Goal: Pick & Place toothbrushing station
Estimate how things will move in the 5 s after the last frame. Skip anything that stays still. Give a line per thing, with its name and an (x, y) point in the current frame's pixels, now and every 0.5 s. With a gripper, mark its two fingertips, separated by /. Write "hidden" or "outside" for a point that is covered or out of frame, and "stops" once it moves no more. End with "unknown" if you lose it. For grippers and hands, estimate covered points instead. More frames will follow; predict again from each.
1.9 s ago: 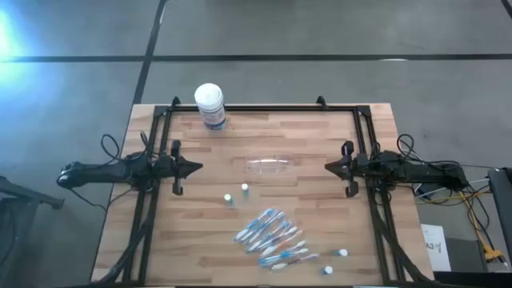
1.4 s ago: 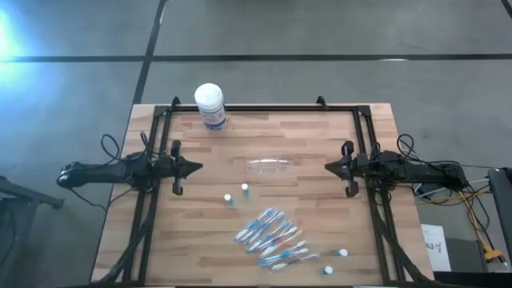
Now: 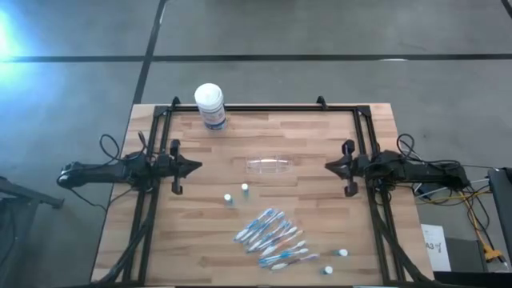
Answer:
robot's left gripper: (205, 166)/(205, 167) (206, 153)/(206, 153) (231, 152)/(231, 154) (234, 176)/(234, 187) (237, 182)/(236, 192) (230, 188)/(229, 198) (229, 193)/(226, 202) (232, 194)/(228, 203) (232, 195)/(227, 203) (232, 195)/(228, 202) (232, 193)/(230, 198)

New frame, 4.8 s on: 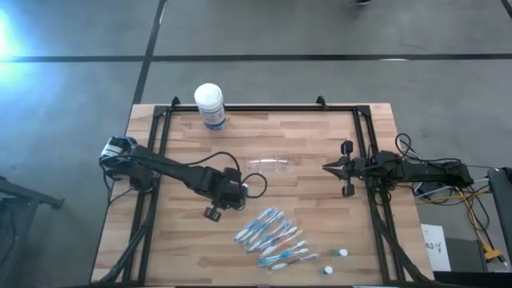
teal toothpaste tube with white cap: hidden hidden (214, 184) (213, 176) (236, 156) (262, 141) hidden hidden hidden hidden hidden
robot's left gripper: (232, 195)/(229, 200) (228, 187)/(227, 192) (207, 178)/(207, 183) (204, 173)/(204, 178) (224, 139)/(226, 144) (263, 133)/(264, 138) (267, 143)/(268, 147) (267, 151)/(268, 155) (265, 153)/(266, 157) stops

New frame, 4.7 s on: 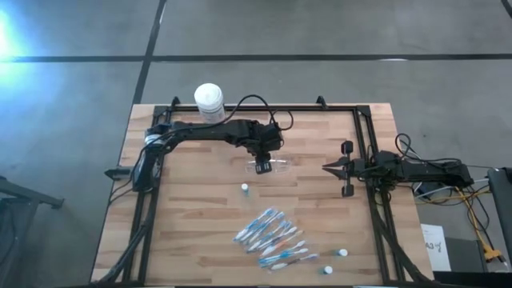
robot's left gripper: (266, 153)/(267, 159) (267, 152)/(268, 160) (260, 147)/(261, 155) (249, 160)/(249, 160) (233, 172)/(233, 173) (223, 173)/(223, 173) (215, 169)/(215, 170) (214, 171)/(214, 171) (226, 166)/(226, 166) (247, 169)/(247, 172) (255, 186)/(254, 187)

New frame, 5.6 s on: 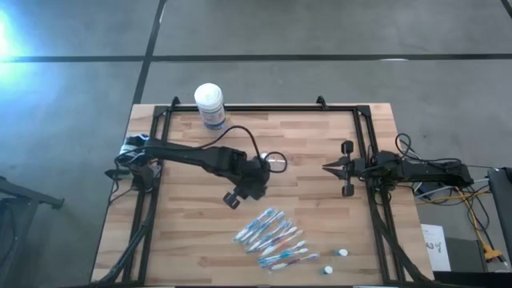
teal toothpaste tube with white cap: hidden hidden hidden hidden hidden hidden (238, 181) (230, 180) (226, 181) (228, 177) (240, 164)
robot's left gripper: (258, 188)/(253, 193) (252, 189)/(245, 195) (250, 185)/(243, 191) (248, 185)/(242, 191) (248, 187)/(244, 191) (247, 186)/(243, 190) (235, 174)/(233, 180) (224, 174)/(224, 179) (219, 176)/(219, 181) (220, 174)/(220, 179) (232, 159)/(233, 164)

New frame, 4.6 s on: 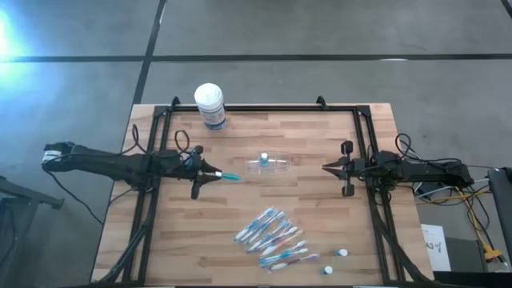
teal toothpaste tube with white cap: (228, 176) (242, 161) hidden hidden hidden hidden hidden hidden hidden hidden (262, 164)
robot's left gripper: (222, 171)/(221, 176) (237, 155)/(238, 161) (265, 159)/(266, 164) (267, 156)/(268, 161) (262, 157)/(264, 162) (261, 160)/(262, 165) (261, 163)/(262, 167) (263, 162)/(264, 168) (267, 157)/(268, 163) (265, 176)/(265, 179) (249, 185)/(249, 185)

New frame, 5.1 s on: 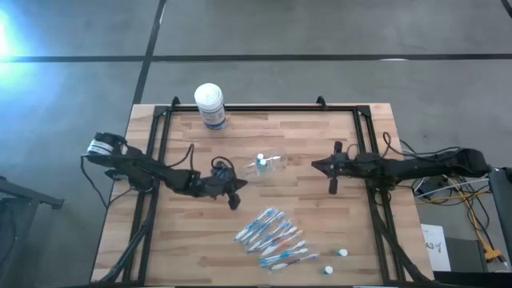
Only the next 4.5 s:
robot's left gripper: (247, 182)/(247, 182) (243, 179)/(243, 179) (244, 179)/(244, 179) (243, 171)/(243, 172) (242, 167)/(242, 167) (246, 175)/(246, 176) (240, 171)/(240, 171) (233, 172)/(233, 172) (229, 175)/(229, 176) (229, 178)/(229, 179)
robot's right gripper: (311, 164)/(311, 163) (302, 159)/(302, 158) (288, 158)/(288, 157) (286, 157)/(286, 156) (286, 160)/(286, 159) (292, 159)/(292, 158) (305, 166)/(304, 164) (323, 175)/(323, 173) (343, 208)/(343, 206) (347, 245)/(345, 234)

